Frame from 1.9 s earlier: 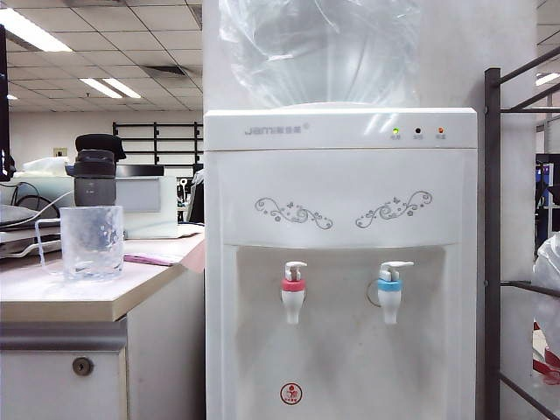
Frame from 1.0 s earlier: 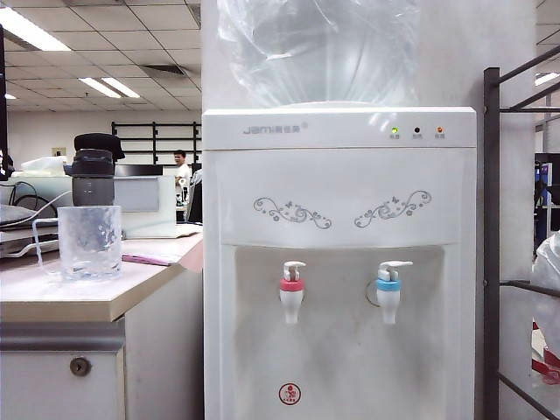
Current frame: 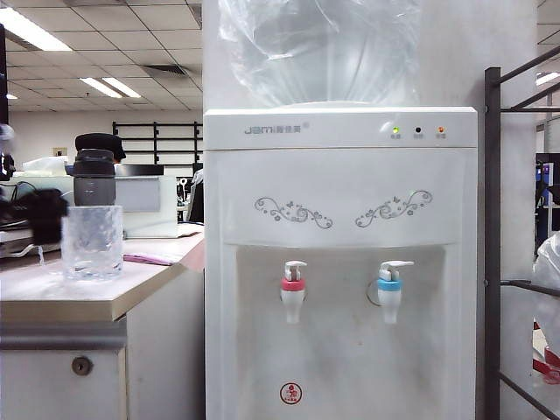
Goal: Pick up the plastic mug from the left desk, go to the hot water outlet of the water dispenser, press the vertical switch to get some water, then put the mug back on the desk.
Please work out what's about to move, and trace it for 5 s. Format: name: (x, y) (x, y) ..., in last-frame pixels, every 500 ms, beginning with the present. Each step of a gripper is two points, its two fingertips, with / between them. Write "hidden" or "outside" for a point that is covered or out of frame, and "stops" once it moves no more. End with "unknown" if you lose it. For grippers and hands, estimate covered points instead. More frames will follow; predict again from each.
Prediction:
clear plastic mug: (89, 243) (90, 243) (77, 243) (70, 243) (86, 205) (186, 218) (222, 288) (260, 347) (280, 349) (283, 348) (265, 355)
robot's left gripper: outside/(56, 225) outside/(59, 228) (30, 228)/(32, 228) (30, 228)/(32, 228) (40, 181)/(43, 181) (153, 189)/(156, 189) (192, 251)/(195, 251) (237, 311)/(239, 311) (264, 326)/(266, 326) (265, 325)/(267, 325) (245, 319)/(247, 320)
robot's right gripper: outside outside outside (410, 39)/(413, 41) (390, 90)/(393, 91) (398, 96)/(401, 98) (399, 97)/(402, 98) (400, 97)/(403, 98) (400, 97)/(403, 99) (400, 97)/(403, 99) (391, 152)/(394, 153)

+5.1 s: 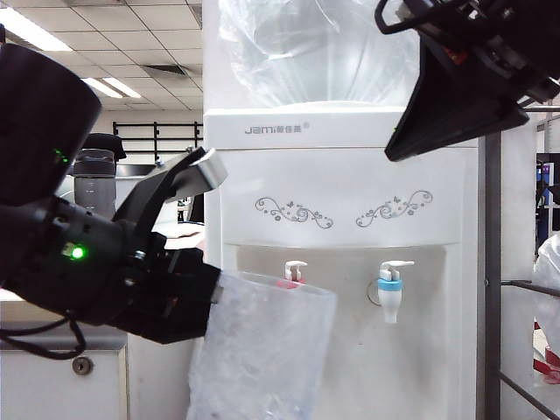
clear plastic mug: (261, 357) (260, 348) (269, 326) (262, 364) (259, 377) (247, 393) (263, 370) (271, 373) (274, 395) (270, 378) (277, 371)
robot's left gripper: (242, 318)/(244, 318) (228, 318)/(230, 318) (231, 305)/(234, 304) (222, 350)/(224, 350) (217, 342)/(220, 343) (201, 363)/(204, 363) (226, 340)/(228, 340) (231, 344)/(234, 344) (229, 376)/(232, 376) (226, 357)/(229, 357) (228, 334)/(231, 334)
robot's right gripper: (390, 152)/(394, 153) (380, 137)/(383, 138) (379, 137)/(382, 138) (379, 136)/(382, 137) (379, 136)/(382, 137) (379, 136)/(382, 137) (378, 136)/(381, 137) (378, 137)/(381, 138) (377, 138)/(379, 139) (380, 144)/(383, 145) (379, 144)/(382, 145)

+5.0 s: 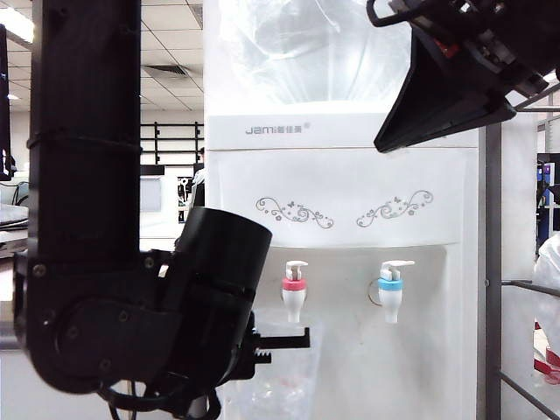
clear plastic mug: (277, 372) (289, 353) (291, 352) (295, 338) (295, 337) (295, 341) (295, 348) (294, 350) stops
robot's left gripper: (227, 334)/(230, 334) (241, 316)/(244, 316) (242, 315)/(244, 315) (246, 307)/(248, 307) (245, 307)/(248, 307) (245, 315)/(247, 315) (244, 319)/(247, 319) stops
robot's right gripper: (379, 144)/(382, 145) (365, 137)/(368, 137) (304, 179)/(307, 180) (309, 217)/(312, 218) (301, 228)/(304, 228) (299, 237)/(302, 237) (298, 249)/(301, 249) (301, 260)/(304, 261) (297, 268)/(300, 269) (297, 273)/(300, 274) (294, 250)/(297, 251)

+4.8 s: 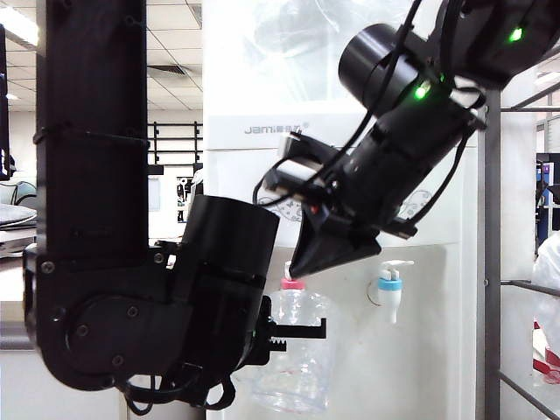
robot's right gripper: (296, 272)/(299, 273) (297, 244)/(300, 245) (299, 252)/(302, 253) (306, 255)/(309, 255) (305, 273)/(308, 273) stops

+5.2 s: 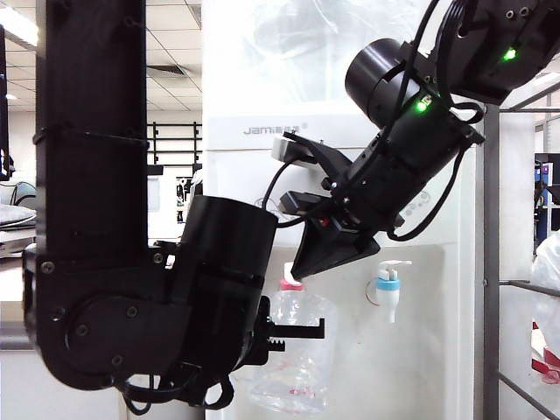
clear plastic mug: (292, 352) (293, 353) (293, 354) (293, 354) (292, 354) (292, 354) (292, 354) (293, 354) (293, 354) (296, 358) (303, 368)
robot's right gripper: (304, 276)/(306, 276) (304, 275)/(307, 275) (334, 196)/(336, 196) (390, 43)/(393, 45) outside outside outside (494, 25)/(497, 28) (474, 77)/(477, 80) (472, 82)/(475, 85) (472, 82)/(475, 85)

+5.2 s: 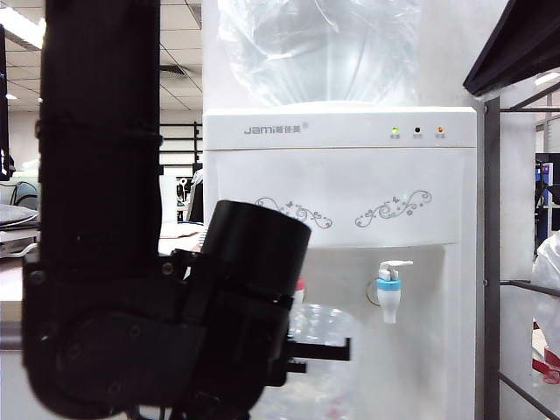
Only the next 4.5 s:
clear plastic mug: (306, 373) (310, 375) (288, 342) (245, 281) (174, 219) (99, 189) (60, 216) (63, 233) (55, 243) (47, 245)
robot's left gripper: (257, 336)/(260, 336) (271, 337)/(274, 337) (249, 307)/(252, 307) (197, 254)/(200, 254) (130, 185)/(133, 185) (23, 150)/(26, 150) (21, 186)/(23, 186) (26, 215)/(28, 215) (11, 220)/(14, 220) outside/(2, 228)

